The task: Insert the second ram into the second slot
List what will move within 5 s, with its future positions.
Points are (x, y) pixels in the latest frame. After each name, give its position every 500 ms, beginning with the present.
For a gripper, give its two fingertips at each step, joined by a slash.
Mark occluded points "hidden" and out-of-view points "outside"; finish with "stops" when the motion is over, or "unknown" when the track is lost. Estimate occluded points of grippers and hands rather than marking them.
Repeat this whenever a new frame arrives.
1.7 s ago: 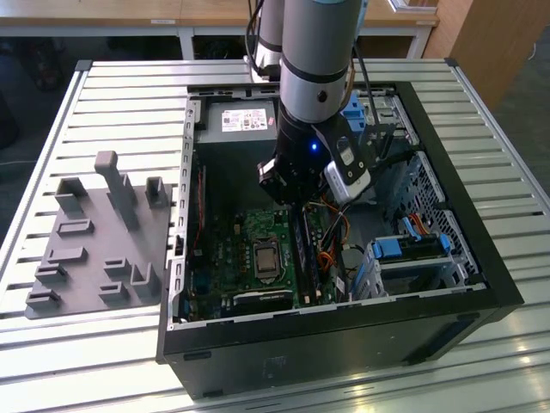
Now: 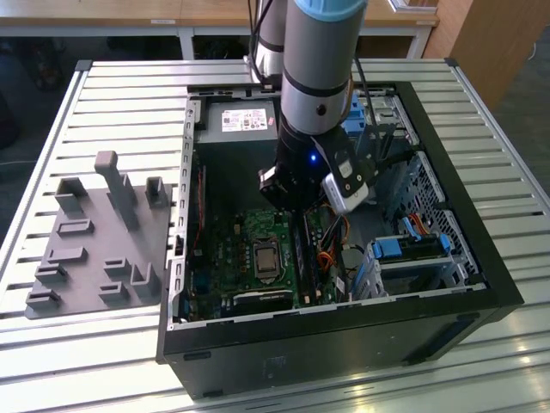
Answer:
black RAM stick: (299, 245) (299, 247) (300, 250) (300, 252) (300, 255) (300, 258) stops
black robot gripper: (294, 237)/(301, 237) (295, 240)/(302, 240) (296, 243)/(302, 243) (296, 246)/(302, 246) (296, 249)/(302, 249) (296, 252)/(302, 252) stops

